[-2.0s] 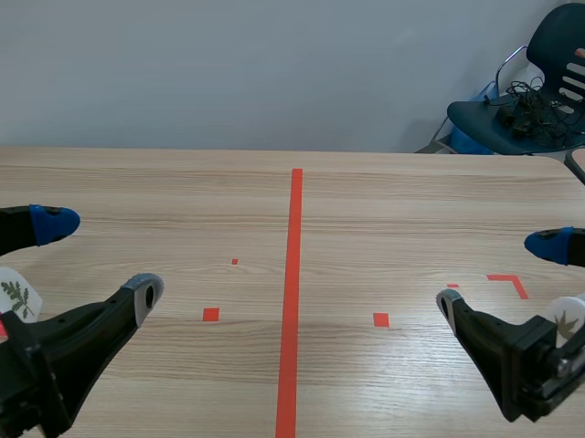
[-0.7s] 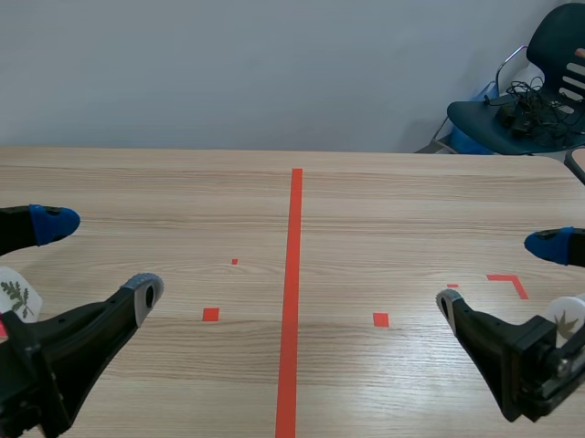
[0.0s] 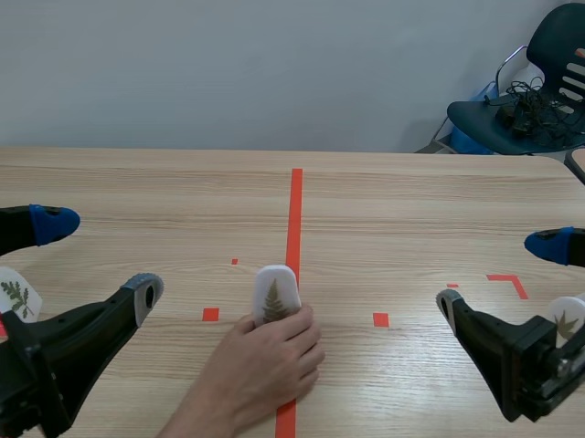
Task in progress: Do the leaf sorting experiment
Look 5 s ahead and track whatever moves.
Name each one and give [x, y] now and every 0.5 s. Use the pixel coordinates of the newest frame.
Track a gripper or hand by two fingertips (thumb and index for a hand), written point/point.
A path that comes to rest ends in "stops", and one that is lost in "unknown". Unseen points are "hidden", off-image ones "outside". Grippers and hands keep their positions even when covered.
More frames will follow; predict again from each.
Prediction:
white card with fern leaf: [277, 299] [280, 299] [283, 298] [283, 298] [284, 299] [278, 291] [208, 245] [42, 258] [8, 286] [5, 292] [9, 292]
human hand: [252, 317]/[309, 309] outside outside outside outside outside outside outside outside outside [267, 322]/[356, 322]
robot's left gripper: [76, 224]/[149, 276] [76, 224]/[149, 276] [83, 231]/[153, 284] [171, 304]/[226, 352] [259, 295]/[309, 343] [281, 308]/[281, 308] [195, 244]/[196, 244] [44, 264]/[45, 264] outside outside/[10, 281] outside/[35, 119]

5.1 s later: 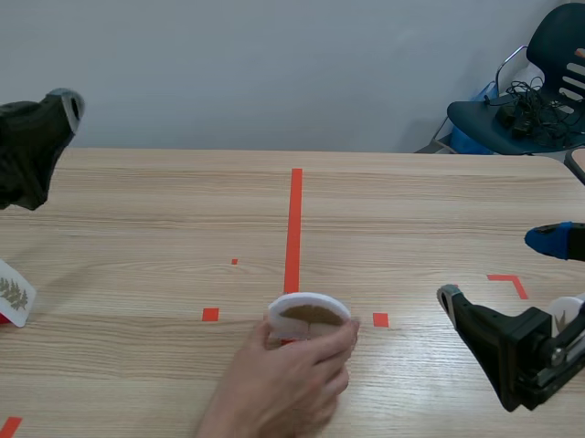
white card with ginkgo leaf: [309, 322] [326, 309] [326, 309] [326, 309] [332, 304] [470, 306] [502, 333] [535, 347] [541, 349] stops
human hand: [267, 322]/[356, 322] [255, 353]/[334, 347] outside outside outside outside outside outside outside [229, 316]/[306, 314] outside
robot's left gripper: outside/[60, 96] [46, 174]/[120, 211] [41, 192]/[114, 226] stops
robot's right gripper: [455, 281]/[538, 235] [455, 282]/[538, 235] [385, 318]/[456, 279] [294, 333]/[353, 291] [332, 302]/[337, 299] [464, 297]/[470, 294] [500, 327]/[506, 326] [535, 340]/[547, 339] [529, 269]/outside [511, 204]/outside [509, 232]/outside

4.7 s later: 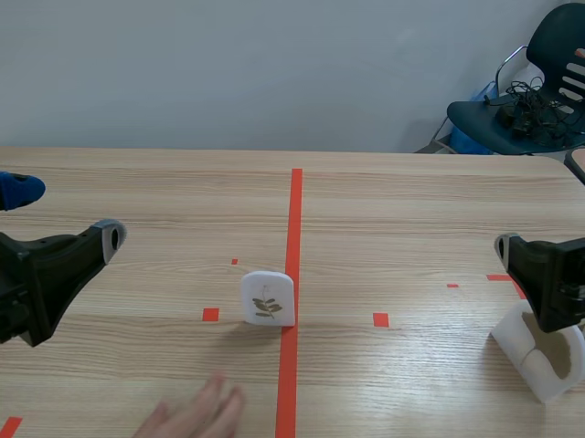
white card with oval-leaflet sprig: [268, 298] [268, 298] [268, 298] [267, 298] [259, 297] [118, 268] [36, 272] [13, 281] [10, 282] [16, 302] [16, 302]
robot's left gripper: [41, 191]/[114, 225] [71, 227]/[137, 265] [193, 281]/[241, 327] [264, 280]/[289, 302] [269, 280]/[271, 281] [104, 234]/[105, 234] [27, 260]/[29, 260] outside outside outside/[13, 267] outside/[77, 175]

